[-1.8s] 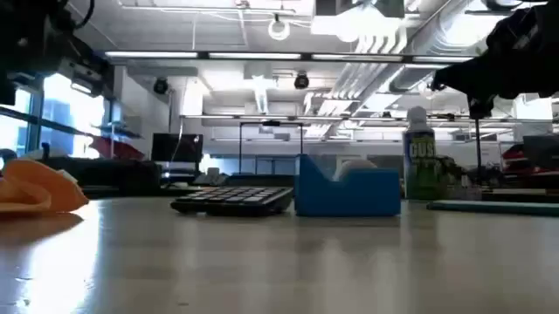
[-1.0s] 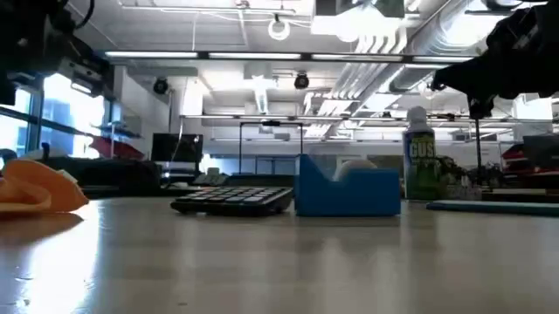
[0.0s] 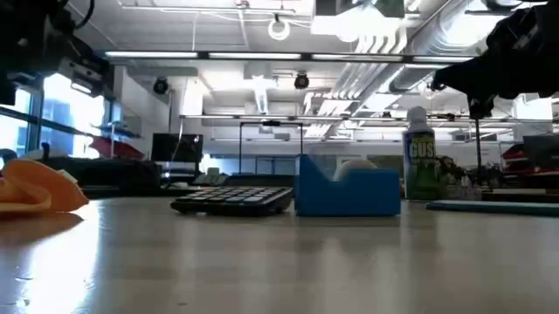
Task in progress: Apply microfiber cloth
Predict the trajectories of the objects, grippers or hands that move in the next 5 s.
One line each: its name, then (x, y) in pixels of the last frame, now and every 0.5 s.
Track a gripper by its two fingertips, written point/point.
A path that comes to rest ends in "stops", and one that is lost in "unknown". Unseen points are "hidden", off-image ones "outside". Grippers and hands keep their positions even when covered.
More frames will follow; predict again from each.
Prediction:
dark smartphone with teal case: (498, 208) (498, 208) (498, 208) (498, 208) (498, 208) (498, 208) (498, 208) (498, 208) (498, 208) (495, 208) (456, 207)
left gripper: outside outside outside outside (205, 13)/(202, 1) (206, 19)/(201, 3) (194, 72)/(193, 58) (201, 131)/(205, 120) (242, 110)/(250, 98) (223, 93)/(229, 84) (208, 110)/(213, 103)
right gripper: (434, 80)/(436, 72) (434, 80)/(436, 72) (434, 80)/(436, 72) (434, 80)/(436, 72) (434, 80)/(436, 72) (434, 76)/(436, 67) (436, 51)/(438, 42) (429, 74)/(431, 66) (481, 144)/(486, 144) (492, 188)/(497, 192) (429, 199)/(434, 204)

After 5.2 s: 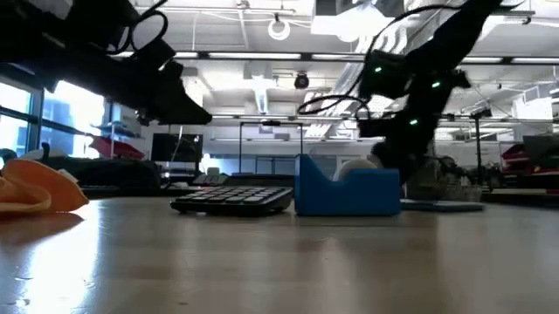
dark smartphone with teal case: (431, 206) hidden hidden hidden hidden hidden (338, 205) (340, 205) (351, 206) stops
black calculator: (234, 197) (234, 197) (234, 197) (234, 197) (233, 197) (227, 197) stops
left gripper: (208, 124)/(212, 117) (223, 153)/(228, 147) (247, 182)/(252, 177) (266, 187)/(271, 182) (263, 189)/(268, 184) (261, 185)/(266, 180) (269, 167)/(272, 163) (284, 171)/(288, 167) (299, 191)/(303, 186) (313, 186)/(318, 182) (303, 193)/(309, 188)
right gripper: (388, 197)/(393, 201) (305, 196)/(311, 200) (356, 168)/(367, 172) (402, 202)/(410, 209) (387, 198)/(398, 206) (370, 190)/(384, 200) (335, 175)/(357, 185) (348, 186)/(364, 193) (369, 185)/(386, 191) (389, 188)/(406, 194) (399, 196)/(415, 203)

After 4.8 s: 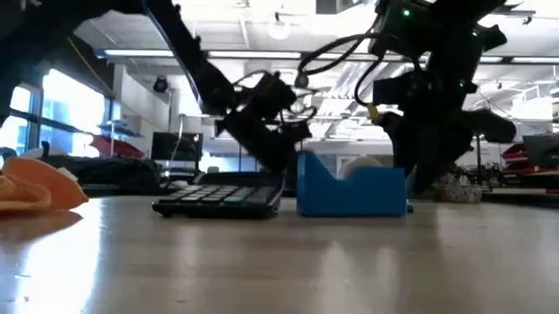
dark smartphone with teal case: (354, 207) (353, 207) (357, 207) (358, 207) (358, 206) (359, 192) (357, 174) (354, 139) (352, 73) (317, 22) hidden
blue tape dispenser: (351, 188) (351, 188) (359, 189) (364, 189) stops
left gripper: (300, 190)/(305, 186) (309, 196)/(314, 192) (312, 199)/(318, 194) (314, 200)/(319, 195) (314, 200)/(319, 195) (314, 200)/(319, 195) (312, 200)/(317, 195) (302, 176)/(307, 172) (279, 116)/(284, 113) (256, 58)/(254, 46) (258, 26)/(252, 9)
right gripper: (398, 190)/(416, 196) (401, 205)/(413, 214) (403, 202)/(416, 212) (410, 196)/(422, 214) (404, 186)/(423, 212) (381, 169)/(408, 190) (368, 156)/(390, 171) (364, 123)/(380, 134) (363, 51)/(377, 59) (344, 8)/(358, 14) outside

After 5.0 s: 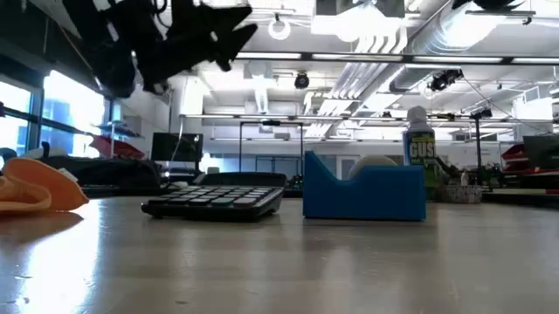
dark smartphone with teal case: hidden hidden hidden hidden hidden hidden hidden hidden (245, 11) (246, 68) (247, 101)
left gripper: (258, 26)/(252, 9) outside outside outside outside outside outside outside outside outside (240, 59)/(238, 54)
right gripper: outside outside outside outside outside outside outside (294, 3)/(306, 7) (341, 61)/(357, 65) (365, 83)/(387, 85) (382, 99)/(407, 102)

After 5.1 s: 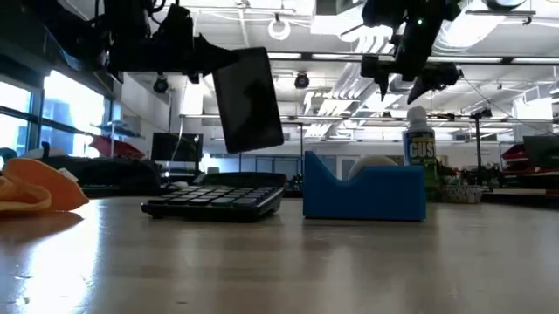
spray can with white cap: (420, 155) (421, 155) (426, 155) (430, 155) (430, 155) (430, 155) (428, 155) (421, 153) (410, 151) (363, 140) (343, 147)
right gripper: (383, 101)/(408, 104) (384, 116)/(409, 116) (395, 123)/(420, 122) (407, 110)/(433, 111) (415, 112)/(439, 112) (418, 116)/(436, 115) (418, 117)/(432, 116) (412, 114)/(425, 111) (402, 111)/(415, 106) (362, 92)/(378, 88) (341, 99)/(361, 95)

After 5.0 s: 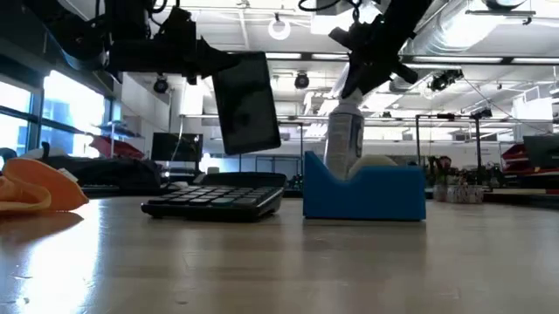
dark smartphone with teal case: (246, 103) (246, 103) (246, 103) (246, 103) (246, 103) (246, 103) (247, 102) (248, 101) (249, 99) (252, 96) (256, 112)
left gripper: (240, 62)/(238, 57) (240, 62)/(238, 57) (240, 62)/(238, 57) (240, 62)/(238, 57) (240, 62)/(238, 57) (240, 62)/(238, 56) (242, 60)/(239, 55) (243, 59)/(240, 54) (244, 56)/(241, 51) (245, 52)/(243, 47) (251, 68)/(248, 63)
right gripper: (341, 99)/(361, 95) (338, 97)/(358, 95) (335, 91)/(357, 93) (339, 89)/(361, 94) (348, 90)/(368, 97) (357, 90)/(374, 97) (367, 85)/(379, 90) (376, 80)/(384, 83) (392, 79)/(397, 81) (403, 93)/(407, 98) (382, 96)/(385, 100)

